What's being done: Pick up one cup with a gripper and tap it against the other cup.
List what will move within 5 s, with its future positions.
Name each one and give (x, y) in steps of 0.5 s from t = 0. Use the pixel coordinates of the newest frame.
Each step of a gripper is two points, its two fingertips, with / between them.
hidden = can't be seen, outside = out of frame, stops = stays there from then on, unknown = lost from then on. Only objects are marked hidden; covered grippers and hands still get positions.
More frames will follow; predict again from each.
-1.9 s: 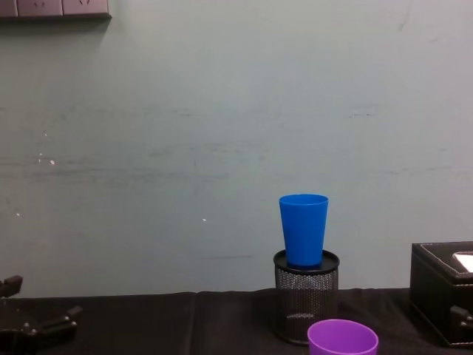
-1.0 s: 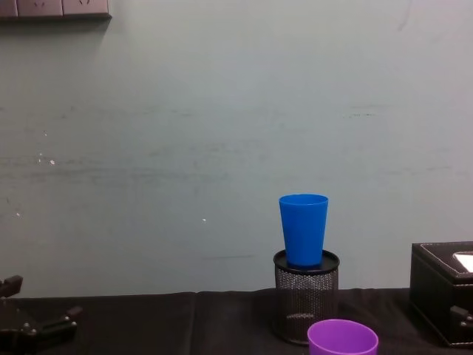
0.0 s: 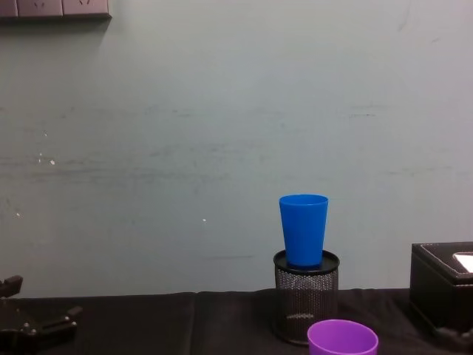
purple plastic cup: (342, 349) (342, 349) (342, 348) (352, 325) (366, 296) (368, 291) stops
right gripper: (438, 335)/(472, 317) (305, 354)/(363, 329) (303, 353)/(357, 332) (312, 320)/(369, 302) (324, 279)/(385, 265) (325, 271)/(388, 258) stops

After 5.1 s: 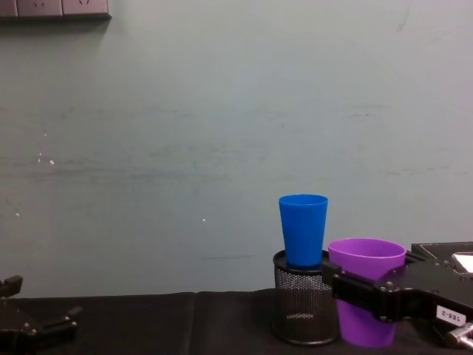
purple plastic cup: (367, 291) (367, 291) (367, 291) (367, 291) (367, 291) (367, 291) (367, 291) (365, 289) (355, 279) (331, 264) (319, 247)
right gripper: (324, 271)/(387, 258) (324, 271)/(387, 258) (324, 271)/(387, 258) (324, 271)/(387, 258) (324, 271)/(387, 258) (324, 271)/(387, 258) (324, 271)/(387, 258) (323, 270)/(385, 256) (314, 261)/(374, 248) (295, 247)/(345, 237) (287, 231)/(332, 223)

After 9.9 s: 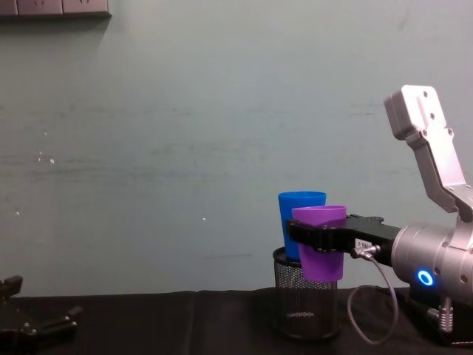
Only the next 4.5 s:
purple plastic cup: (320, 243) (320, 243) (320, 243) (322, 244) (324, 266) (327, 299) (329, 332) (331, 347) (336, 349) (336, 349)
right gripper: (287, 228)/(333, 220) (287, 228)/(333, 220) (287, 228)/(333, 220) (289, 228)/(334, 221) (290, 251)/(337, 242) (290, 289)/(341, 275) (290, 327)/(344, 308) (298, 321)/(358, 300) (359, 256)/(421, 243) (412, 268)/(472, 255)

